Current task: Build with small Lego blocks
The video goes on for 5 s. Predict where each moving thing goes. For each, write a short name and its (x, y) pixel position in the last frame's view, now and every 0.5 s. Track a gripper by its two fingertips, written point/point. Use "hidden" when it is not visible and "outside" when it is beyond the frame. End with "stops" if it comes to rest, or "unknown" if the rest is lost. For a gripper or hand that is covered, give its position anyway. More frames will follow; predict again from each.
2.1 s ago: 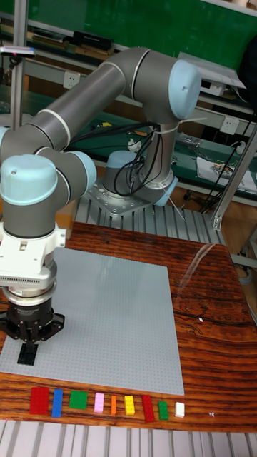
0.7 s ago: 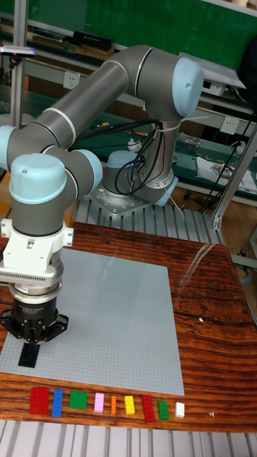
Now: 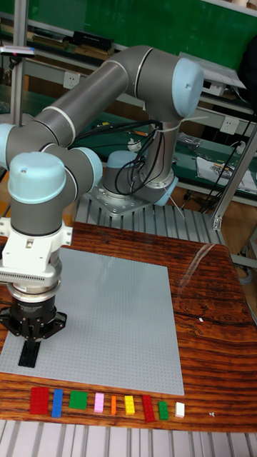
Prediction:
black two-finger gripper: (29, 350)/(33, 351) (28, 349)/(32, 349) (26, 350)/(30, 351) (25, 356)/(29, 357) (25, 362)/(29, 363) (26, 367)/(30, 368) (26, 365)/(30, 366) (22, 355)/(26, 355) (18, 344)/(22, 345) (17, 361)/(31, 362) (16, 378)/(39, 380)

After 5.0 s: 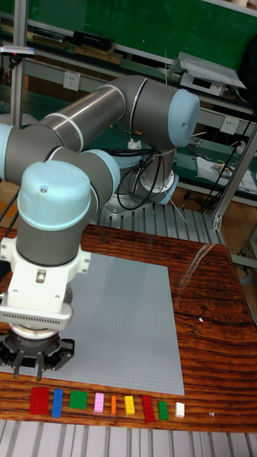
black two-finger gripper: (16, 378)/(39, 380) (16, 389)/(39, 391) (16, 400)/(39, 402) (19, 402)/(41, 404) (22, 402)/(45, 404) (25, 403)/(49, 405) (25, 402)/(49, 404) (26, 401)/(50, 403) (27, 401)/(51, 403) (29, 400)/(51, 402) (30, 398)/(47, 400)

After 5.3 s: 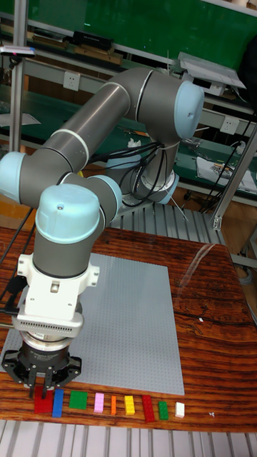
wide red Lego plate: (43, 400) (43, 400) (43, 400) (43, 400) (43, 400) (43, 400) (43, 400) (43, 400) (41, 400) (40, 396) (38, 388)
black two-finger gripper: (31, 397)/(44, 398) (29, 394)/(53, 396) (29, 396)/(53, 397) (30, 398)/(53, 399) (30, 398)/(54, 399) (30, 398)/(55, 399) (30, 399)/(55, 400) (30, 401)/(54, 401) (30, 403)/(52, 403) (29, 400)/(51, 402) (27, 391)/(49, 393)

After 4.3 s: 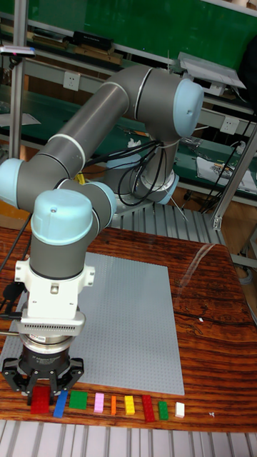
wide red Lego plate: (41, 400) (39, 391) (37, 382) (38, 374) (47, 368) (50, 363) (52, 359) (50, 357) (49, 355) stops
black two-finger gripper: (29, 404)/(51, 405) (28, 395)/(50, 397) (26, 385)/(48, 388) (27, 376)/(48, 381) (36, 370)/(55, 376) (40, 365)/(59, 370) (42, 361)/(61, 366) (40, 359)/(60, 364) (39, 358)/(59, 361) stops

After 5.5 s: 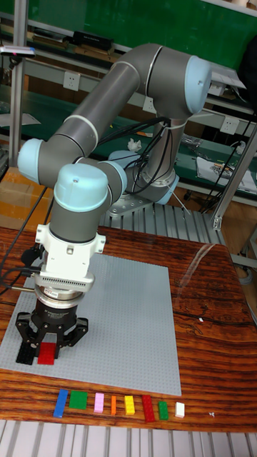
wide red Lego plate: (47, 353) (47, 357) (47, 361) (46, 363) (44, 364) (41, 365) (41, 362) (41, 359) (42, 356) (44, 354) (44, 354)
black two-finger gripper: (37, 357)/(57, 358) (36, 360)/(56, 362) (36, 364)/(56, 366) (35, 366)/(56, 368) (33, 367)/(54, 370) (31, 368)/(51, 371) (30, 365)/(50, 369) (30, 362)/(50, 366) (31, 359)/(51, 363) (34, 357)/(53, 361) (34, 357)/(53, 360)

